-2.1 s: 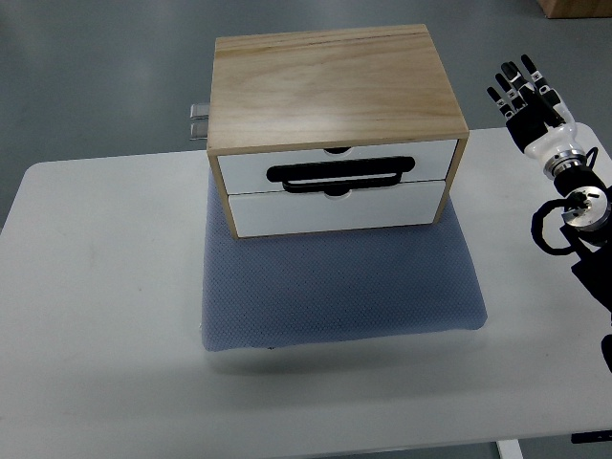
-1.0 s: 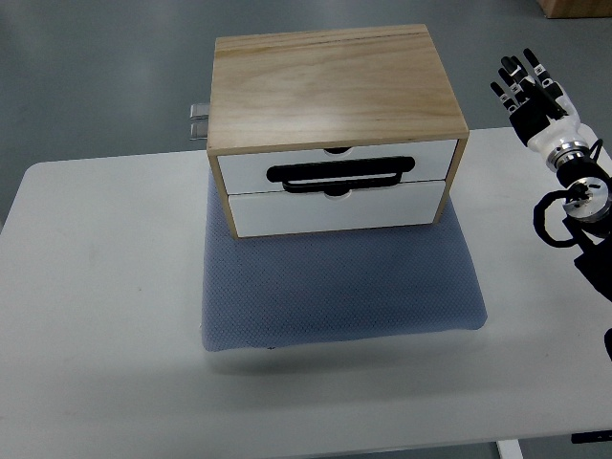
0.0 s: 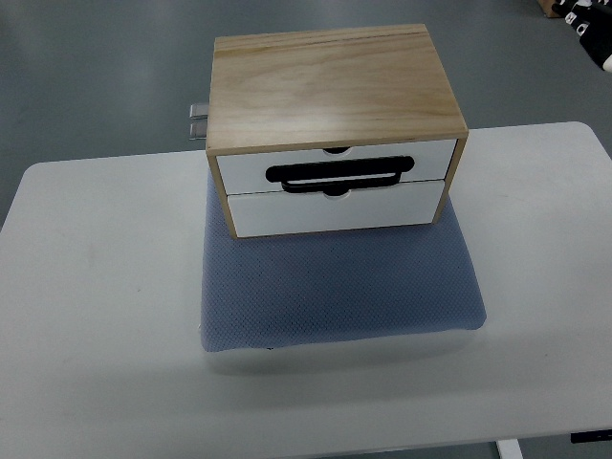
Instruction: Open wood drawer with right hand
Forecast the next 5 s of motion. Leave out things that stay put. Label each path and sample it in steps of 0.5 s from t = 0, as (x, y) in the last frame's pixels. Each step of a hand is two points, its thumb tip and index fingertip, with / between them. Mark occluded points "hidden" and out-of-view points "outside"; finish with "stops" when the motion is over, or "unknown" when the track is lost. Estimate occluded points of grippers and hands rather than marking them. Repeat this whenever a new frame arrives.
black and white robot hand: outside (502, 12)/(478, 0) (453, 57)/(388, 0) (426, 117)/(358, 62) (399, 177)/(329, 124) (376, 225)/(305, 174) (365, 225)/(299, 173) (365, 228)/(305, 175) (374, 230)/(316, 178) (381, 226)/(324, 173) (381, 229)/(325, 177)

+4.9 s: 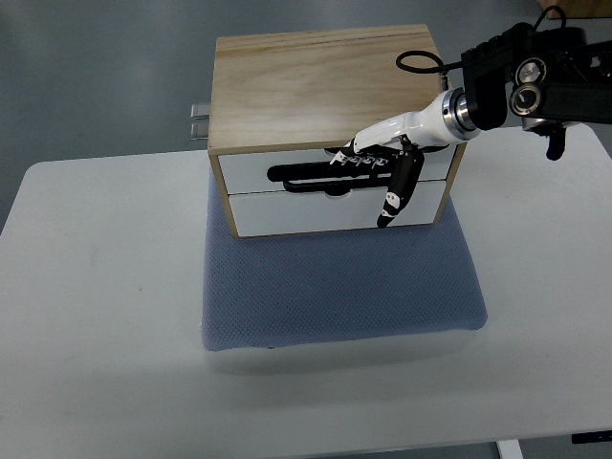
white-fronted wooden drawer with black handle: (338, 163) (338, 173) (338, 184) (339, 186) (341, 194) (341, 195) (342, 197) (345, 194) (346, 192) stops
black and white robot hand: (381, 226)/(325, 173) (384, 242)/(323, 193) (387, 259)/(321, 212) (393, 266)/(321, 224) (404, 287)/(324, 241) (404, 287)/(324, 241) (403, 291)/(326, 246) (403, 287)/(330, 241) (404, 282)/(330, 237) (406, 278)/(331, 235) (407, 257)/(333, 211)

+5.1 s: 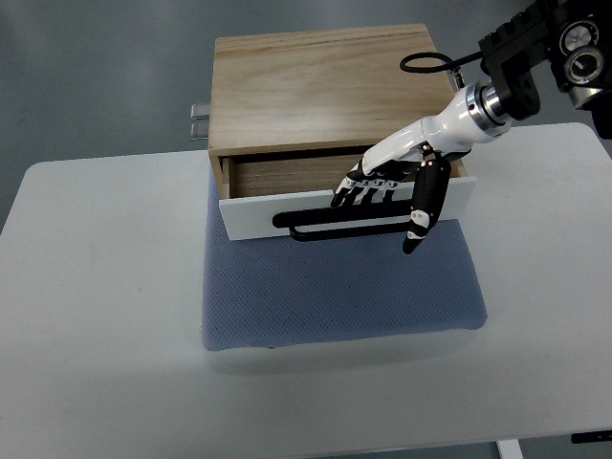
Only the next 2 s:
black and white robot hand: (407, 252)/(333, 206) (399, 146)/(318, 78) outside outside (610, 6)/(608, 0)

